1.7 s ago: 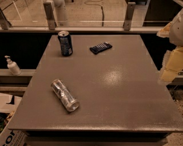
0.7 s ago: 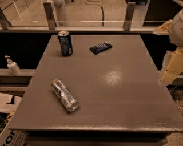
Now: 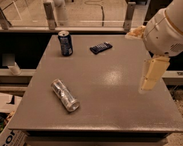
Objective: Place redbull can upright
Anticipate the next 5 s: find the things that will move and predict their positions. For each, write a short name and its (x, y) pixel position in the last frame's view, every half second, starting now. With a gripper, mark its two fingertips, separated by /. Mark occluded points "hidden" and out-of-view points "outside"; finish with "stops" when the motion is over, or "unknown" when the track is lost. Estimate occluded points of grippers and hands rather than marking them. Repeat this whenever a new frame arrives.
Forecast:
robot gripper with yellow fingers: (142, 92)/(126, 36) (115, 92)/(105, 38) (97, 91)/(94, 40) (89, 91)/(90, 42) (84, 91)/(92, 45) (77, 89)/(93, 48) (70, 86)/(91, 49) (64, 82)/(89, 48) (59, 83)/(88, 51) (56, 86)/(89, 57) (51, 91)/(88, 66)

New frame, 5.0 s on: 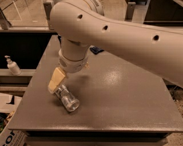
silver Red Bull can: (65, 95) (65, 95) (65, 95) (66, 94) (66, 92) (68, 86) (73, 75) (78, 66) (80, 63) (79, 64) (79, 65)
robot gripper with yellow fingers: (51, 91)/(88, 66) (46, 96)/(84, 71) (49, 98)/(80, 78) (56, 98)/(74, 86) (59, 96)/(71, 87) (61, 90)/(72, 82) (66, 78)/(75, 69) (69, 67)/(78, 59) (71, 63)/(80, 56) stops

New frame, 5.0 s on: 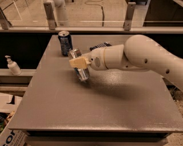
silver Red Bull can: (79, 65) (84, 65) (90, 65) (98, 61) (106, 56) (103, 56) (101, 58) (99, 62) (100, 65) (101, 68) (103, 72)
robot gripper with yellow fingers: (71, 63)/(79, 57) (77, 62)/(85, 57) (83, 61)/(92, 57) (91, 58)/(101, 54) (99, 53)/(110, 50) (96, 53)/(106, 49) (93, 57)/(103, 51) (92, 62)/(101, 55) (93, 67)/(101, 57) (94, 71)/(102, 60) (96, 75)/(104, 64)

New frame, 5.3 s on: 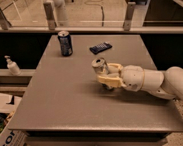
silver Red Bull can: (104, 74) (105, 74) (107, 73) (110, 69) (115, 61) (117, 59) (121, 60) (126, 64) (130, 68) (132, 71) (134, 73)
robot gripper with yellow fingers: (97, 78)/(105, 66) (98, 78)/(106, 67) (100, 77)/(109, 66) (103, 72)/(112, 62) (107, 63)/(117, 55) (109, 61)/(119, 53) (114, 64)/(123, 54) (119, 67)/(128, 58) (123, 70)/(132, 61) (125, 74)/(135, 65) (128, 80)/(138, 65)

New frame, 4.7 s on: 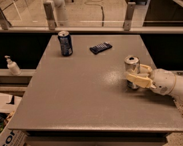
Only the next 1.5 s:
silver Red Bull can: (133, 72) (135, 74) (137, 75) (138, 76)
robot gripper with yellow fingers: (126, 75)/(136, 66) (129, 82)/(139, 65) (132, 89)/(142, 63) (134, 94)/(145, 62)

